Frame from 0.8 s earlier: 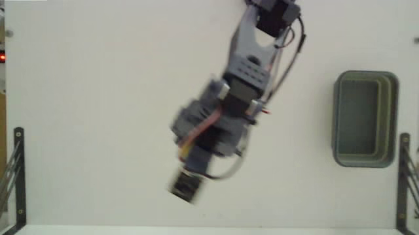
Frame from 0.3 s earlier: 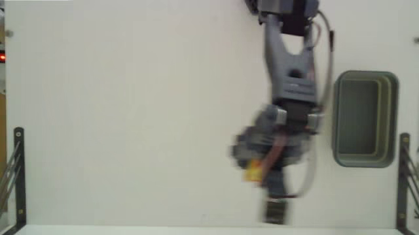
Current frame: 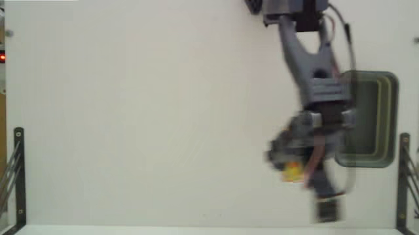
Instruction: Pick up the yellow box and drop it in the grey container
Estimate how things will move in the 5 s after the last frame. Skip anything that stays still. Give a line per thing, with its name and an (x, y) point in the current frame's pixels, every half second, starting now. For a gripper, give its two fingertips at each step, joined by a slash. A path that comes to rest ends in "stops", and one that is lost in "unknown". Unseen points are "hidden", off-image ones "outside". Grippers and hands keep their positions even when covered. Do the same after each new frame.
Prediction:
yellow box with red edges: (292, 152) (335, 140) (361, 125) (366, 124) (373, 119) (369, 118) (352, 114) stops
gripper: (301, 174)/(300, 164) (358, 155)/(354, 146) (388, 136)/(382, 127) (395, 133)/(388, 125) (398, 130)/(357, 80) (398, 130)/(357, 80) (398, 130)/(357, 80) (398, 130)/(357, 80) (398, 130)/(357, 80) (398, 130)/(357, 80) (392, 129)/(352, 78)

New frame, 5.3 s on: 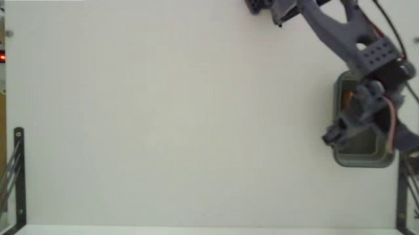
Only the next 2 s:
gripper: (382, 130)/(345, 77) (353, 128)/(326, 72) (324, 119)/(308, 63) (300, 109)/(294, 53) (289, 102)/(287, 47)

